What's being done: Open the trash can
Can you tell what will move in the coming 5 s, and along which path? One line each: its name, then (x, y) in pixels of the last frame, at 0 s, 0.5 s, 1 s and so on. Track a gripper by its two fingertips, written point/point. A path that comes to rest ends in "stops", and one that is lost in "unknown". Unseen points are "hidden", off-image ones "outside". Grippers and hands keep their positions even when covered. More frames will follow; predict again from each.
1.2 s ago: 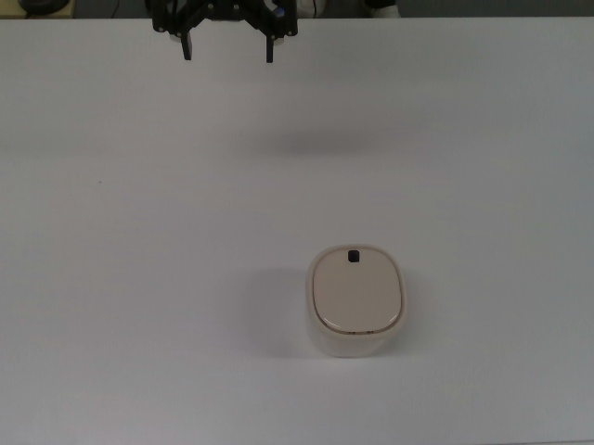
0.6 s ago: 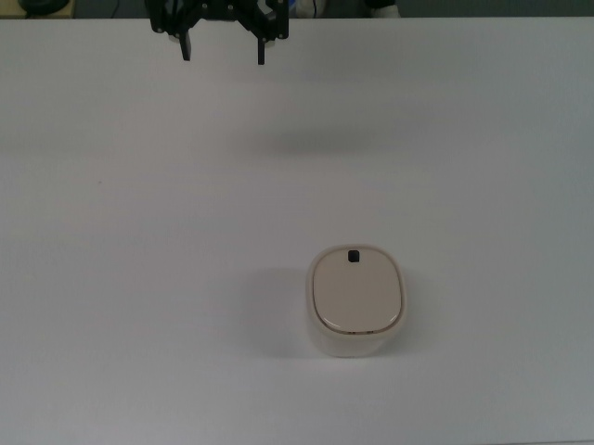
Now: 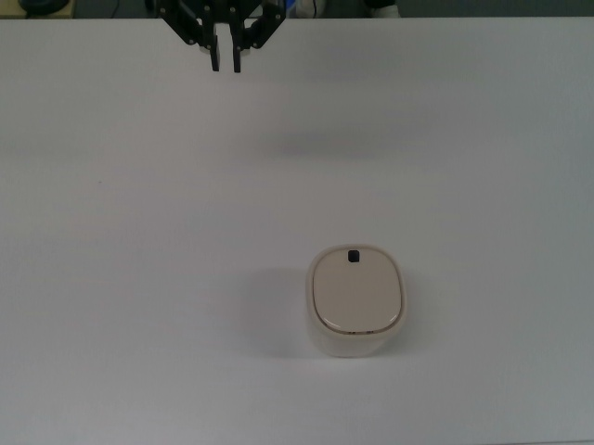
gripper: (217, 67)/(239, 68) (242, 77)/(242, 77) (268, 135)/(269, 135) (324, 196)/(325, 195) (341, 237)/(341, 237) (344, 250)/(344, 250) (346, 265)/(347, 265) (352, 264)/(353, 264) (353, 264)/(353, 263) (329, 202)/(330, 202) (275, 109)/(276, 109)

